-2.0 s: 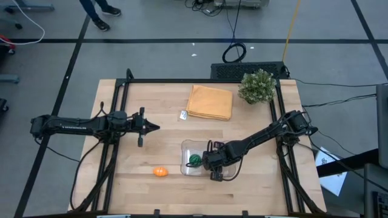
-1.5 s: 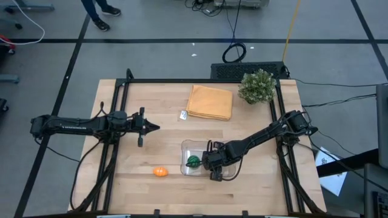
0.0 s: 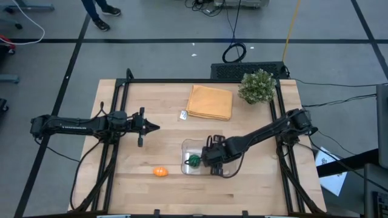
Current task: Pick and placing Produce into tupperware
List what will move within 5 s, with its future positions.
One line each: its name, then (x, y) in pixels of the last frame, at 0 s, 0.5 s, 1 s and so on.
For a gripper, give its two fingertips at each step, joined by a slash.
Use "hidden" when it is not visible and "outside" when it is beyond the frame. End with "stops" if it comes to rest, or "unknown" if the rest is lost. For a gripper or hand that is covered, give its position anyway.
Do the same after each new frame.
robot's right gripper: (212, 161)/(212, 153) (206, 156)/(206, 153) (208, 149)/(208, 149) (214, 137)/(214, 137) (227, 123)/(227, 123) (250, 126)/(250, 126) (253, 135)/(253, 135) (247, 138)/(247, 138) (248, 135)/(248, 135) (244, 133)/(244, 133) (243, 131)/(243, 131)

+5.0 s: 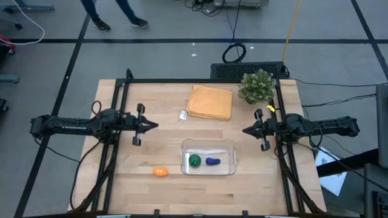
robot's left gripper: (158, 125)/(158, 126) (156, 121)/(156, 123) (163, 128)/(160, 137) (167, 134)/(164, 144) (165, 144)/(160, 154) (165, 143)/(161, 153) (167, 143)/(164, 154) (161, 152)/(159, 163) (161, 160)/(161, 170) (161, 167)/(161, 177) (160, 167)/(160, 177)

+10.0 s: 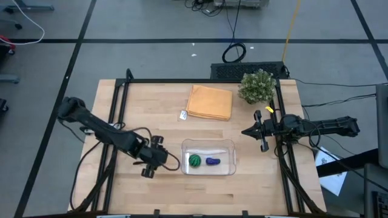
orange toy fruit: hidden (159, 147) (158, 144) (156, 141) (155, 138) (152, 134) (153, 135) (154, 134) (154, 130) (155, 125) (162, 122)
robot's left gripper: (164, 156)/(162, 165) (163, 144)/(160, 153) (163, 140)/(159, 150) (164, 139)/(161, 148) (159, 135)/(156, 145) (156, 129)/(154, 139) (158, 131)/(156, 141) (158, 131)/(156, 140) (158, 127)/(156, 136) (158, 120)/(156, 130) (167, 117)/(165, 127)

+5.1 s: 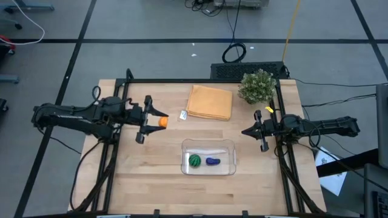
orange toy fruit: (163, 122) (172, 124) (188, 125) (202, 128) (209, 133) (212, 138) (213, 143) (212, 147) (212, 151) stops
robot's left gripper: (168, 116)/(166, 127) (178, 118)/(175, 129) (193, 123)/(189, 134) (208, 121)/(206, 131) (214, 129)/(211, 137) (215, 137)/(213, 144) (216, 141)/(215, 149) (213, 146)/(212, 154) (215, 148)/(214, 157) stops

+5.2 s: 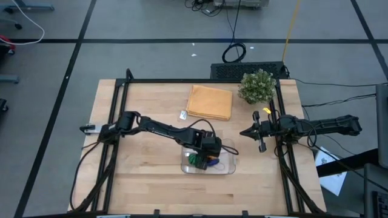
robot's left gripper: (213, 150)/(211, 158) (213, 150)/(210, 158) (214, 150)/(211, 158) (214, 148)/(212, 156) (213, 148)/(211, 156) (213, 147)/(211, 155) (213, 146)/(211, 156) (212, 143)/(210, 152) (212, 146)/(211, 148) (210, 142)/(210, 142) (201, 129)/(201, 129)

